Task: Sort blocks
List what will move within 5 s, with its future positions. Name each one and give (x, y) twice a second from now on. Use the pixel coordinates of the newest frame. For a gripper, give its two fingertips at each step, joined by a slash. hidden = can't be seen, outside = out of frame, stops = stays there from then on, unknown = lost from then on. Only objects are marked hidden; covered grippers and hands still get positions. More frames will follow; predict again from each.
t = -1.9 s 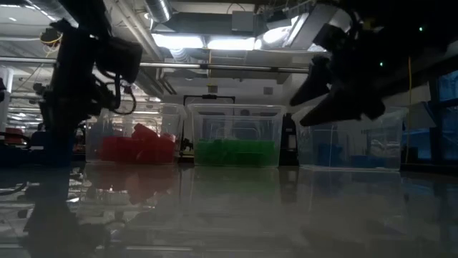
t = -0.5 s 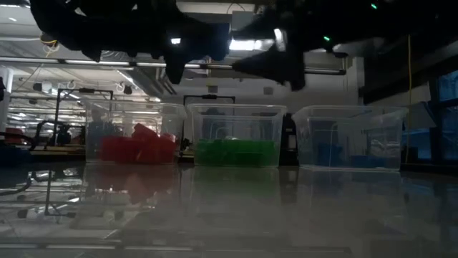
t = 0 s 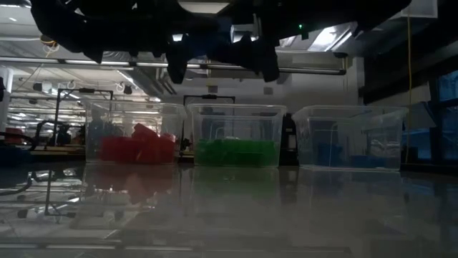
blue block: (208, 40) (208, 39) (258, 45) (304, 65) (328, 111) (331, 154) (335, 160) stops
robot's left gripper: (220, 42)/(218, 28) (220, 44)/(217, 25) (198, 67)/(198, 50) (167, 106)/(170, 98) (166, 103)/(168, 95) (167, 103)/(169, 94) (176, 92)/(175, 86) (117, 93)/(107, 77) outside outside outside
robot's right gripper: (207, 49)/(210, 18) (207, 42)/(208, 20) (236, 45)/(238, 25) (304, 73)/(303, 57) (326, 109)/(327, 100) (323, 108)/(323, 98) (301, 78)/(291, 70) (303, 98)/(287, 83) (292, 112)/(277, 93) (288, 107)/(275, 89) (288, 107)/(275, 89)

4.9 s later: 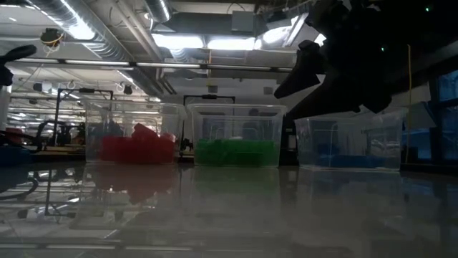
blue block: hidden (41, 82) (170, 3) hidden hidden hidden hidden (235, 14) (282, 49) (318, 89) (327, 142)
robot's left gripper: outside (53, 98)/(38, 88) (192, 1)/outside outside outside outside outside (162, 29)/(163, 12) (153, 54)/(155, 41) (154, 59)/(156, 47) (155, 66)/(158, 56)
robot's right gripper: (288, 107)/(275, 89) (265, 79)/(257, 60) (216, 22)/outside outside outside outside outside (205, 9)/outside (270, 55)/(269, 38) (313, 104)/(312, 92) (326, 117)/(327, 105)

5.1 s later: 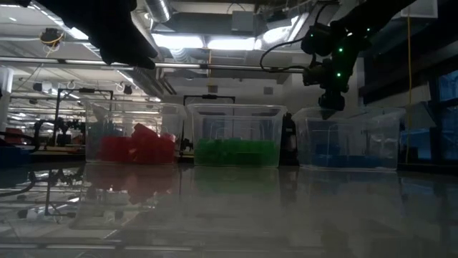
blue block: (10, 156) (10, 156) (10, 156) (10, 156) (10, 156) (17, 157) (54, 159) (91, 160) (122, 162) (128, 163) (134, 163)
robot's left gripper: (155, 66)/(158, 57) (155, 66)/(158, 57) (155, 67)/(157, 57) (122, 106)/(121, 101) (49, 137)/(48, 143) (7, 143)/(6, 144) (31, 149)/(31, 149) (129, 130)/(129, 130) (87, 129)/(87, 129) (101, 162)/(101, 162) (108, 153)/(108, 153)
robot's right gripper: (327, 117)/(329, 105) (325, 120)/(327, 108) (316, 97)/(318, 87) (291, 75)/(284, 66) (286, 112)/(274, 97) (282, 124)/(269, 107) (282, 123)/(269, 108) (278, 117)/(264, 103) (236, 85)/(232, 81) (171, 134)/(175, 131) (143, 147)/(158, 141)

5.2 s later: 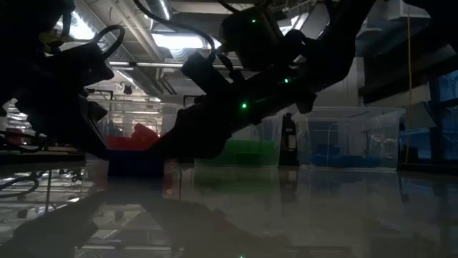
blue block: (136, 163) (138, 163) (140, 163) (142, 164) (145, 164) stops
robot's left gripper: (109, 154)/(109, 154) (114, 153)/(114, 153) (116, 151)/(116, 151) (123, 147)/(123, 147) (129, 145)/(129, 145) (129, 145)/(129, 145) (129, 145)/(129, 145) (129, 143)/(129, 143) (115, 128)/(115, 128) (123, 135)/(123, 135) (130, 157)/(130, 157)
robot's right gripper: (143, 143)/(159, 135) (142, 141)/(155, 131) (137, 134)/(154, 123) (129, 162)/(147, 145) (114, 157)/(132, 134) (113, 159)/(126, 139) (118, 150)/(121, 146) (122, 150)/(124, 146) (121, 140)/(124, 136) (153, 144)/(160, 128) (144, 137)/(151, 131)

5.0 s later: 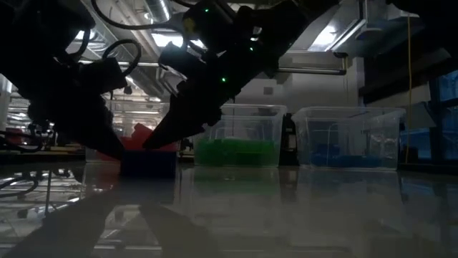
blue block: (148, 163) (147, 163) (150, 164) (152, 165) (153, 165) (159, 162) (179, 144) (205, 110) (273, 83) (320, 95) (344, 141)
robot's left gripper: (130, 157)/(130, 157) (127, 152)/(127, 152) (128, 154)/(128, 154) (129, 164)/(129, 164) (129, 164)/(129, 164) (122, 150)/(122, 150) (113, 143)/(113, 143) stops
robot's right gripper: (144, 137)/(151, 131) (143, 141)/(148, 134) (136, 166)/(144, 155) (142, 171)/(149, 159) (146, 172)/(150, 163) (153, 165)/(154, 155) (167, 145)/(166, 136) (197, 111)/(195, 102) (267, 81)/(264, 67) (328, 83)/(326, 71) (330, 95)/(329, 82)

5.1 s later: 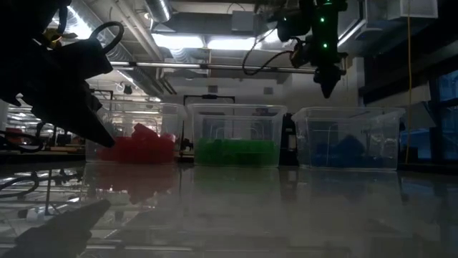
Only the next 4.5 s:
blue block: (348, 150) (341, 150) (337, 150) stops
blue block: hidden hidden hidden hidden hidden hidden hidden hidden (50, 163) (84, 165)
robot's left gripper: (115, 142)/(115, 142) (117, 141)/(117, 141) (71, 105)/(71, 105) outside outside outside outside outside (75, 129)/(75, 129) (31, 111)/(30, 111)
robot's right gripper: (328, 94)/(326, 81) (255, 97)/(251, 84) (229, 126)/(220, 109) (218, 150)/(211, 129) (205, 135)/(203, 116) (202, 130)/(201, 113) (202, 131)/(201, 114) (199, 124)/(194, 111) (188, 104)/(186, 95) (138, 109)/(143, 103)

